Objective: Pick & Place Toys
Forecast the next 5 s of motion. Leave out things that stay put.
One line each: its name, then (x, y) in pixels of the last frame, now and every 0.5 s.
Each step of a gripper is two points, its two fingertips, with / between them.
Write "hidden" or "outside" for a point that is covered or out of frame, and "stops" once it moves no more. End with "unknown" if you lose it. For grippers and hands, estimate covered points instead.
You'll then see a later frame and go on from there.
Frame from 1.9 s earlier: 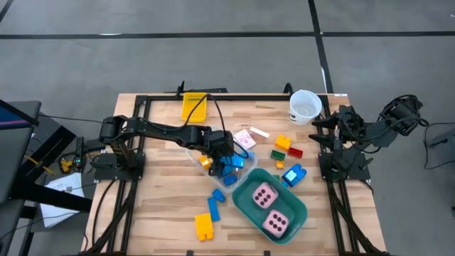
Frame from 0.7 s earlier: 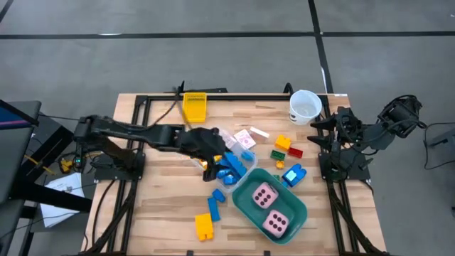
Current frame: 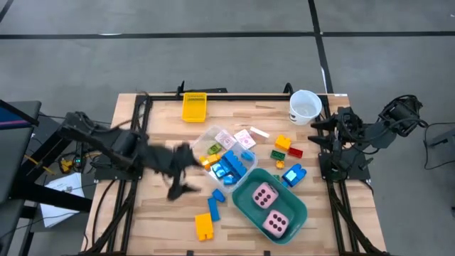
robot's left gripper: (204, 169)/(202, 191) (206, 216)/(189, 234) (217, 219)/(198, 230) (212, 220)/(196, 228) (212, 223)/(196, 230) (208, 222)/(192, 229) (201, 226)/(185, 235) (202, 228)/(186, 237) (201, 227)/(185, 235) (203, 225)/(186, 234) (203, 223)/(187, 232)

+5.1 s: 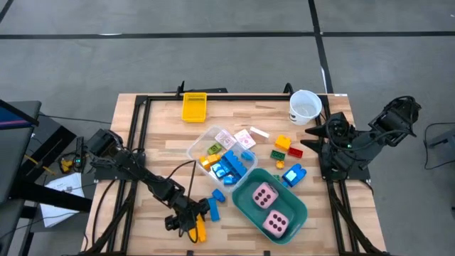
large yellow toy block: (198, 229) (196, 229) (197, 230) (203, 221) (212, 193) (221, 165) (220, 159) (218, 154) stops
robot's left gripper: (203, 223)/(187, 231) (197, 220)/(182, 229) (196, 222)/(182, 231) (201, 214)/(191, 226) (205, 193)/(200, 209) (216, 162)/(218, 178) (217, 148)/(224, 159) (214, 153)/(222, 163) (210, 154)/(219, 162) stops

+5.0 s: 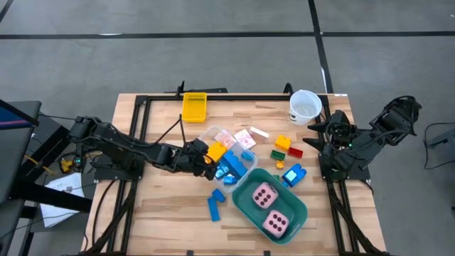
robot's left gripper: (208, 153)/(220, 163) (214, 152)/(225, 163) (224, 126)/(232, 144) (180, 83)/(193, 101) (175, 88)/(188, 108) (186, 96)/(198, 115) (196, 96)/(208, 112) (197, 97)/(209, 113) (198, 97)/(209, 113) (198, 98)/(210, 114) (205, 98)/(215, 113)
robot's right gripper: (303, 139)/(308, 127) (303, 139)/(308, 127) (304, 124)/(312, 116) (286, 123)/(294, 115) (263, 119)/(270, 111) (257, 131)/(263, 124) (257, 138)/(262, 131) (259, 135)/(262, 130) (261, 134)/(262, 132) (264, 122)/(266, 120) (255, 131)/(255, 128)

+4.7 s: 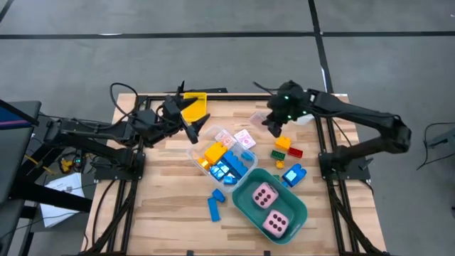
pink card box: (260, 122) (250, 132) (244, 137) (243, 137) (242, 137) (235, 132) (221, 121) (212, 108) (203, 95) (197, 90) (195, 97)
robot's left gripper: (199, 98)/(210, 113) (215, 104)/(222, 120) (235, 121)/(238, 137) (239, 128)/(241, 140) (239, 130)/(240, 133) (237, 128)/(238, 130) (205, 112)/(206, 114) (201, 88)/(202, 91) (202, 75)/(202, 78) (198, 85)/(198, 88) (196, 93)/(196, 96)
robot's right gripper: (262, 123)/(263, 121) (251, 135)/(251, 133) (248, 139)/(248, 136) (247, 138)/(247, 136) (247, 138)/(247, 136) (246, 136)/(247, 128) (247, 129)/(249, 120) (248, 129)/(249, 120) (256, 114)/(256, 104) (261, 83)/(263, 75) (264, 72)/(268, 66)

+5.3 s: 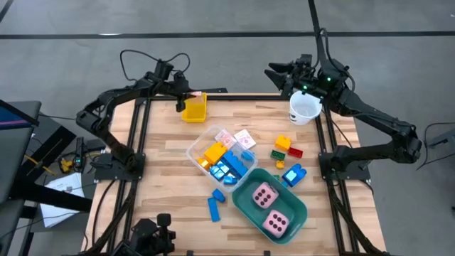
robot's left gripper: (196, 94)/(196, 96) (196, 95)/(196, 97) (195, 93)/(196, 96) (195, 95)/(196, 98) (197, 99)/(197, 101) (196, 98)/(196, 102) (196, 94)/(196, 99) (195, 86)/(196, 92) (196, 82)/(197, 89) (201, 79)/(203, 87) (198, 72)/(201, 80)
robot's right gripper: (265, 71)/(268, 65) (265, 71)/(269, 65) (264, 71)/(269, 66) (264, 72)/(269, 66) (264, 73)/(269, 67) (263, 74)/(268, 68) (263, 74)/(268, 68) (263, 74)/(268, 68) (263, 74)/(268, 69) (264, 82)/(268, 78) (253, 107)/(261, 106)

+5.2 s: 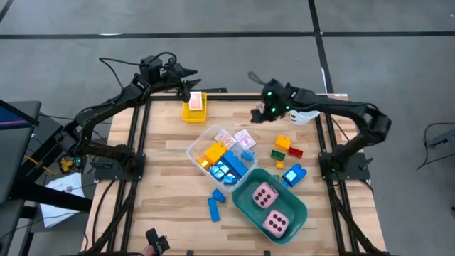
white and pink card box: (245, 139) (245, 139) (245, 139) (247, 134) (249, 133) (248, 132) (248, 132) (248, 132) (248, 132) (250, 123) (252, 111)
robot's left gripper: (198, 72)/(202, 80) (199, 74)/(202, 81) (199, 74)/(203, 81) (199, 74)/(203, 81) (199, 74)/(203, 81) (200, 75)/(204, 82) (203, 78)/(206, 85) (203, 78)/(207, 85) (203, 78)/(207, 85) (202, 77)/(206, 84) (208, 80)/(213, 84)
robot's right gripper: (250, 123)/(258, 122) (243, 134)/(251, 132) (241, 143)/(248, 141) (244, 136)/(251, 134) (245, 130)/(252, 126) (248, 135)/(256, 127) (246, 134)/(255, 123) (246, 141)/(254, 129) (248, 141)/(255, 130) (251, 133)/(259, 123) (245, 113)/(255, 103)

